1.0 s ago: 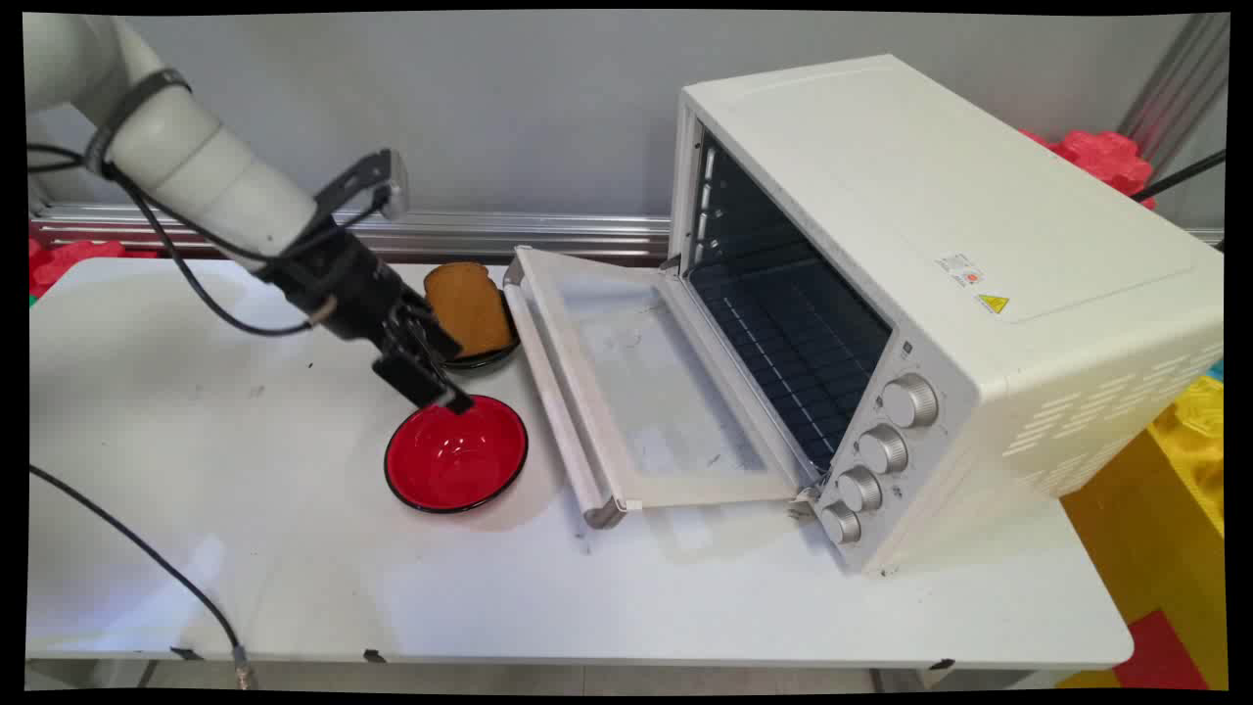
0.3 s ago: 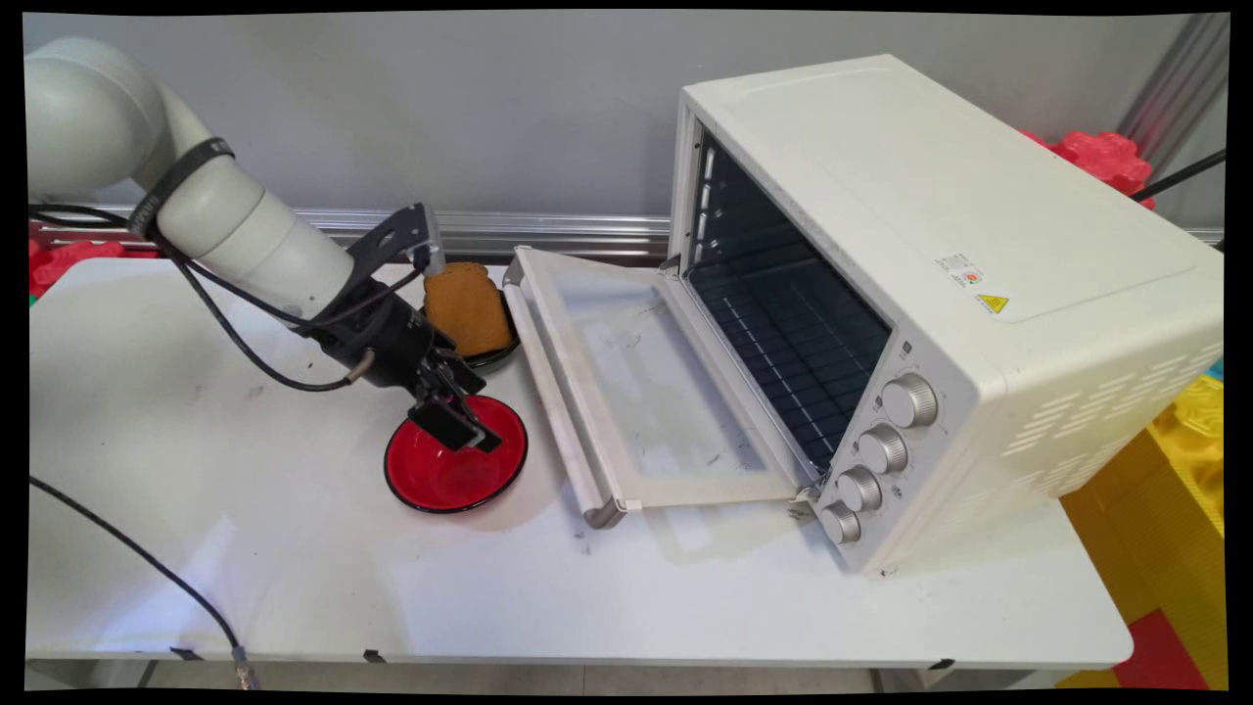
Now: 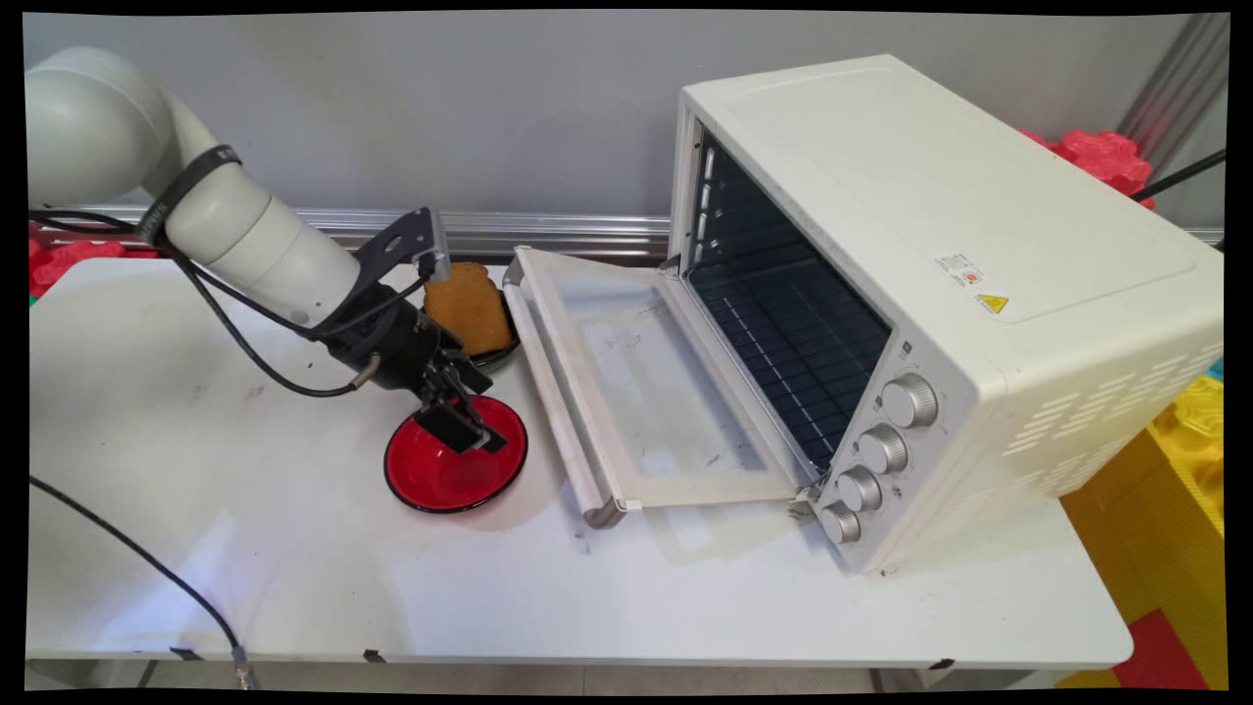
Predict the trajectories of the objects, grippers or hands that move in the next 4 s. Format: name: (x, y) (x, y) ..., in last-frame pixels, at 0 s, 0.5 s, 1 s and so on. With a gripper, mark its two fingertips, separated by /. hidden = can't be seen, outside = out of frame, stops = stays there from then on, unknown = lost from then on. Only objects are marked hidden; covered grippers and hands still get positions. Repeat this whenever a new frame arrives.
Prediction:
white oven door with glass window: (644, 378) (644, 378) (644, 378) (644, 378) (644, 378) (645, 377) (653, 366) (664, 350) (673, 339)
black robot gripper: (497, 445)/(488, 386) (503, 439)/(496, 393) (505, 417)/(509, 409) (518, 414)/(522, 406) (532, 410)/(534, 403) (545, 407)/(547, 399) (554, 391)/(556, 384) (574, 359)/(576, 351) (591, 335)/(593, 327)

